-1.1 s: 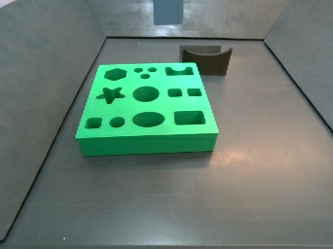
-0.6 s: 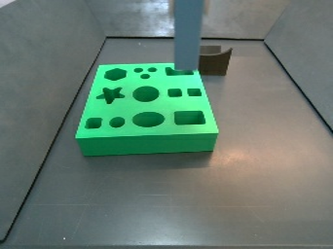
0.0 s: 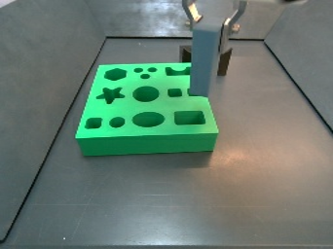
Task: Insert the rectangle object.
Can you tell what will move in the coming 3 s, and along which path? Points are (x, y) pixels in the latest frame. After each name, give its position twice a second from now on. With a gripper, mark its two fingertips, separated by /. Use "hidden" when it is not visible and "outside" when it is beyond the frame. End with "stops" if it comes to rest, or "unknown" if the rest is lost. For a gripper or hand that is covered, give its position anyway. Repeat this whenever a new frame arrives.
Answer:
blue rectangular block: (204, 58) (200, 72) (197, 94) (195, 92) (191, 99) (187, 108) (185, 113)
robot gripper: (196, 46)/(222, 52) (196, 60)/(216, 71) (193, 86)/(211, 98) (200, 84)/(207, 99) (197, 91)/(202, 107) (193, 101)/(197, 116) (190, 107)/(194, 122)

